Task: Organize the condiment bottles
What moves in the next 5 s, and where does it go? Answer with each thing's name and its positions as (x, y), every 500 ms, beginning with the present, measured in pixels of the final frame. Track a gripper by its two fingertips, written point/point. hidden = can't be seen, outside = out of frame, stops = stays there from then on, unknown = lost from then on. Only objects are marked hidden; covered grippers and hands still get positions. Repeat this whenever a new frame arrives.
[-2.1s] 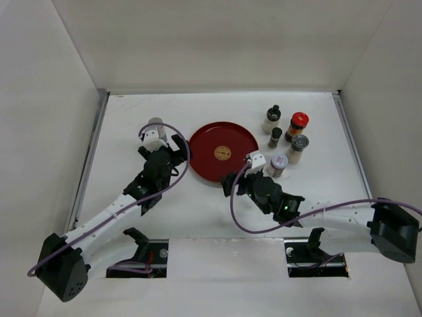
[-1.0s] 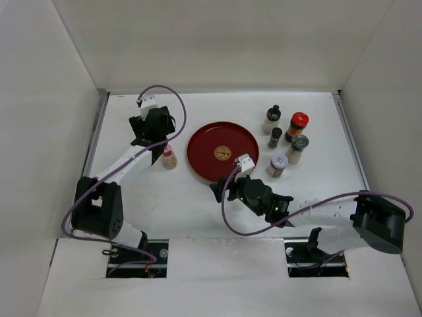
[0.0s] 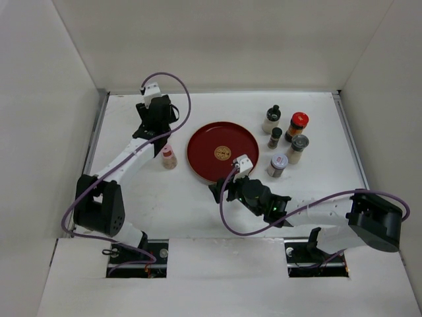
tall silver-lidded bottle with blue label: hidden (207, 116) (211, 125) stops
pink-capped spice bottle: (169, 157) (169, 157) (169, 157) (169, 157) hidden hidden hidden (169, 157) (171, 156) (183, 143) (197, 127)
robot's left gripper: (151, 116)/(164, 112) (198, 104)/(212, 103) (201, 113)/(214, 113) (199, 111)/(218, 111) (178, 107)/(198, 103) (151, 153)/(168, 148) (157, 148)/(173, 143) (160, 149)/(173, 145) (162, 151)/(173, 148) (167, 143)/(177, 140) (194, 128)/(204, 126)
robot's right gripper: (209, 185)/(226, 177) (215, 181)/(232, 174) (216, 178)/(233, 172) (218, 177)/(235, 171) (219, 177)/(236, 171) (218, 178)/(236, 173) (218, 179)/(236, 173) (218, 179)/(236, 174) (218, 180)/(236, 174) (218, 179)/(236, 173) (221, 173)/(239, 168)

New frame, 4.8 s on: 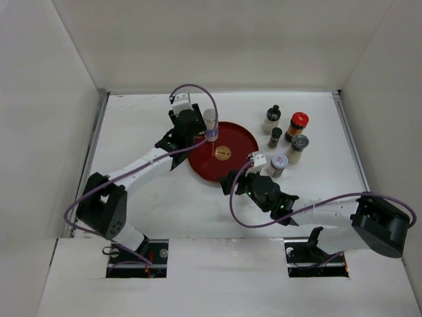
pink-capped spice bottle: (197, 127) hidden hidden (199, 139) stops
short white-lidded jar: (278, 165) (278, 165) (278, 165) hidden (278, 165) (275, 164) (243, 161) (202, 158) (199, 159) stops
robot's left gripper: (187, 119)/(197, 117) (194, 129)/(204, 128) (190, 133)/(207, 131) (181, 122)/(205, 118) (158, 154)/(166, 150) (156, 159)/(167, 153) (155, 158)/(167, 152) (149, 160)/(162, 152) (148, 161)/(161, 152) (150, 162)/(163, 153) (152, 163)/(166, 154)
robot's right gripper: (219, 177)/(237, 171) (223, 172)/(241, 168) (231, 170)/(235, 169) (242, 160)/(259, 158) (268, 160)/(290, 164) (268, 156)/(286, 160) (253, 149)/(269, 149) (196, 154)/(211, 150) (187, 151)/(208, 144) (281, 122)/(301, 128) (290, 135)/(311, 144)

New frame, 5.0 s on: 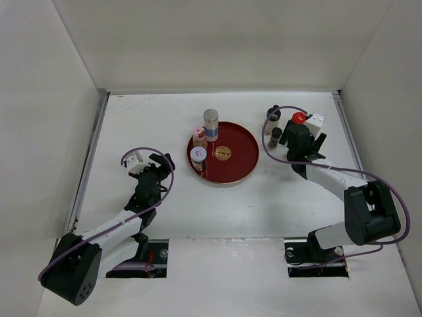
gray-lidded shaker with white contents: hidden (294, 149) (255, 138) (216, 147) stops
small dark spice bottle: (275, 137) (275, 137) hidden (275, 137) (275, 137) (275, 137) (275, 137) hidden (228, 129) stops
robot's right gripper: (290, 135)/(311, 144) (294, 138)/(309, 145) (252, 119)/(269, 121) (207, 136)/(222, 133) (204, 135)/(226, 132) (268, 116)/(288, 121) (272, 131)/(284, 134) (265, 124)/(275, 125) (226, 117)/(236, 117) (223, 126)/(237, 125) (226, 116)/(244, 116)

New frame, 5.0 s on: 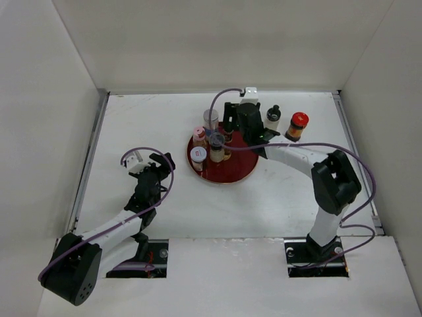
white bottle with black knob cap: (272, 119) hidden hidden (259, 132) (230, 159) (227, 162) stops
red-lidded sauce jar: (297, 127) (297, 127) (297, 127) (297, 127) (297, 127) (297, 127) hidden (297, 127) (272, 130) (250, 133) (247, 137)
robot's right gripper: (226, 116)/(244, 115) (260, 109)/(280, 113) (266, 113)/(280, 116) (256, 129)/(270, 130) (225, 156)/(240, 154) (222, 155)/(244, 152) (280, 117)/(301, 125) (287, 116)/(306, 123) (285, 120)/(301, 125) (242, 125)/(258, 126) (233, 127)/(254, 127)

